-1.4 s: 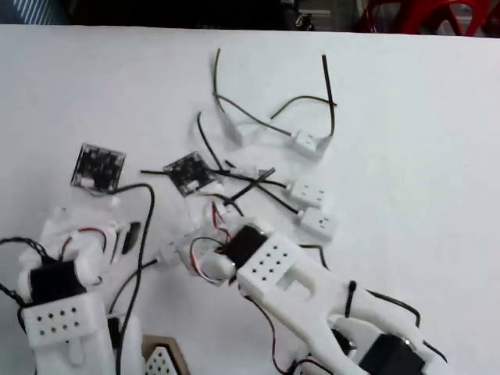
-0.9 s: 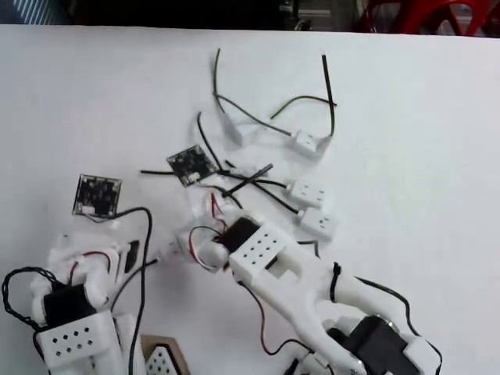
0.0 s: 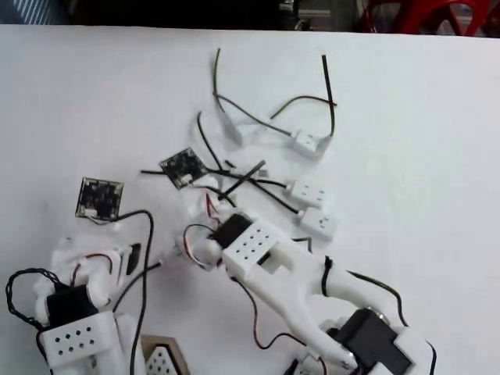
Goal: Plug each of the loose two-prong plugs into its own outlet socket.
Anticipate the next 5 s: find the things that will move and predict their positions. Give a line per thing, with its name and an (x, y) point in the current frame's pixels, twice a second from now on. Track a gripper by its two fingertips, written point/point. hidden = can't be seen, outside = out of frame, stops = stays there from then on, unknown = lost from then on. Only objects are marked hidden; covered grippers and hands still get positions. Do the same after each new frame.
white outlet socket with cord: (179, 250) (178, 215) (177, 179) (177, 144) stops
white two-prong plug with cord: hidden hidden hidden (192, 141) (188, 132) stops
right gripper: (187, 245)/(198, 237) (187, 211)/(200, 203) (187, 176)/(202, 169) (187, 141)/(204, 134) (185, 141)/(201, 135) (195, 160)/(214, 151) (205, 178)/(227, 168) (211, 189)/(234, 178) (218, 200)/(240, 188) (224, 216)/(247, 203) (225, 230)/(250, 215)

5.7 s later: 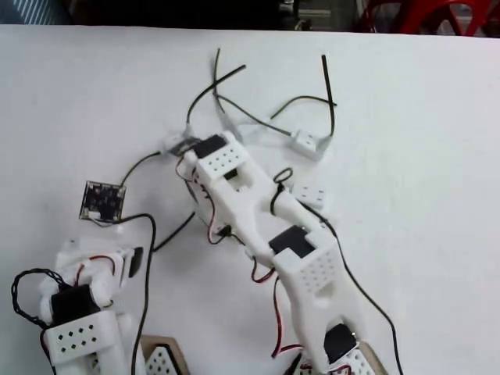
white two-prong plug with cord: hidden hidden hidden hidden hidden hidden hidden hidden (236, 199) (238, 213) (241, 234)
left gripper: (115, 256)/(139, 249) (115, 256)/(139, 249) (115, 256)/(139, 249) (115, 256)/(139, 249) (115, 256)/(139, 249) (115, 256)/(139, 249) (115, 256)/(139, 249) (115, 256)/(139, 249) (114, 238)/(145, 232) (131, 207)/(174, 212) (179, 197)/(223, 224)
right gripper: (224, 233)/(248, 219) (227, 237)/(247, 224) (226, 235)/(241, 226) (226, 234)/(238, 227) (224, 227)/(236, 220) (221, 218)/(234, 211) (220, 215)/(232, 208) (222, 210)/(235, 203) (229, 204)/(243, 196) (225, 210)/(240, 202) (219, 223)/(233, 215)

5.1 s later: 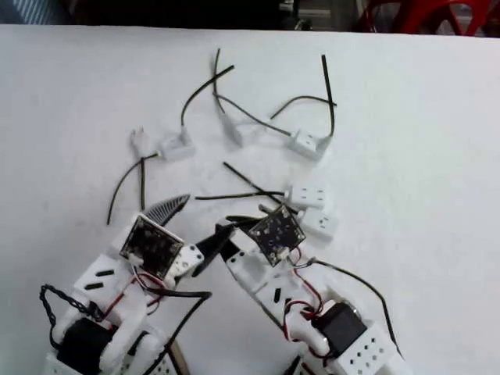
white two-prong plug with cord: (241, 238) (303, 186) (348, 168) (363, 163) stops
left gripper: (189, 195)/(233, 227) (185, 202)/(234, 228) (213, 200)/(255, 231) (241, 193)/(272, 220) (253, 188)/(276, 212) (253, 191)/(269, 216) (250, 195)/(260, 223) (254, 196)/(265, 224) (258, 196)/(271, 225) (263, 197)/(275, 226) (270, 196)/(277, 223)
right gripper: (217, 225)/(232, 218) (287, 165)/(302, 163) (338, 147)/(351, 149) (357, 142)/(369, 145) stops

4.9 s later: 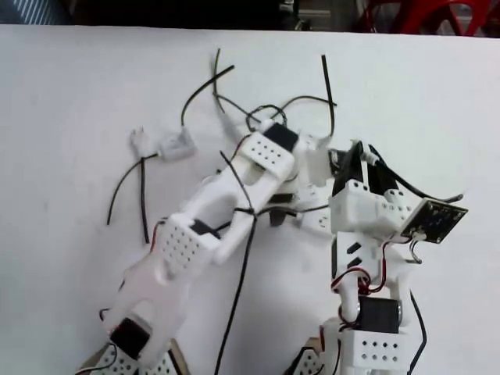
white two-prong plug with cord: (365, 162) (365, 162) (365, 162) (364, 163) (350, 165) (302, 176) (251, 203) hidden hidden hidden hidden
white outlet socket with cord: (306, 195) hidden hidden (255, 210) (212, 227) (207, 227) stops
white outlet socket with cord: (318, 223) (318, 223) (309, 224) hidden (232, 251) stops
left gripper: (270, 196)/(277, 225) (273, 197)/(279, 216) (268, 201)/(272, 213) (221, 216)/(225, 227) (176, 234)/(184, 245) (151, 237)/(163, 245) (136, 242)/(151, 245) stops
right gripper: (359, 141)/(371, 145) (359, 141)/(371, 145) (359, 141)/(371, 145) (357, 142)/(370, 145) (342, 145)/(355, 147) (290, 164)/(305, 162) (237, 197)/(252, 192) (214, 204)/(228, 198) (202, 209)/(216, 202) (205, 210)/(218, 203) (207, 210)/(221, 204)

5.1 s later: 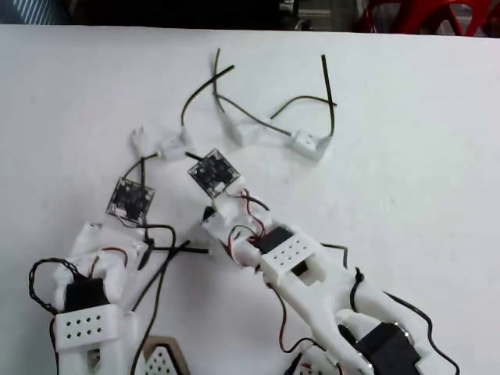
white two-prong plug with cord: hidden hidden hidden hidden hidden hidden (280, 141) (278, 149) (276, 154) stops
white outlet socket with cord: (205, 227) (206, 227) (211, 232) (213, 236) (219, 226) (235, 200) (255, 168) (264, 157) stops
left gripper: (136, 244)/(151, 246) (136, 244)/(151, 246) (136, 244)/(151, 246) (136, 244)/(151, 246) (136, 244)/(151, 246) (132, 243)/(147, 245) (125, 242)/(140, 243) (114, 242)/(128, 240) (105, 242)/(120, 239) stops
right gripper: (208, 210)/(221, 204) (210, 213)/(223, 206) (216, 223)/(229, 216) (219, 230)/(231, 223) (225, 222)/(237, 215) (241, 195)/(256, 188) (261, 159)/(280, 155) (213, 146)/(240, 138) (146, 168)/(177, 152) (131, 177)/(156, 161) (140, 170)/(156, 159)

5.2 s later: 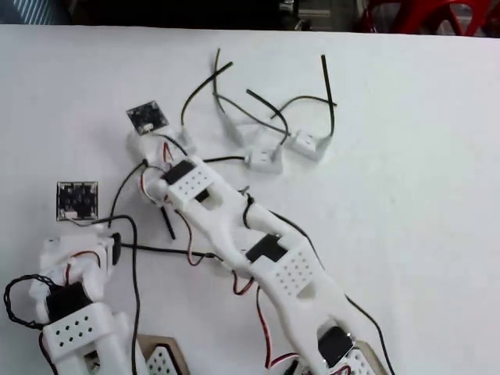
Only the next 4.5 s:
white two-prong plug with cord: (137, 146) (145, 155) hidden (206, 181) hidden hidden (206, 181) hidden hidden hidden
right gripper: (143, 166)/(155, 158) (168, 170)/(180, 162) (219, 171)/(233, 166) (248, 186)/(264, 181) (213, 196)/(232, 187) (200, 197)/(218, 186) (204, 190)/(218, 180) (205, 173)/(219, 166) (203, 138)/(217, 141) (252, 155)/(266, 158)

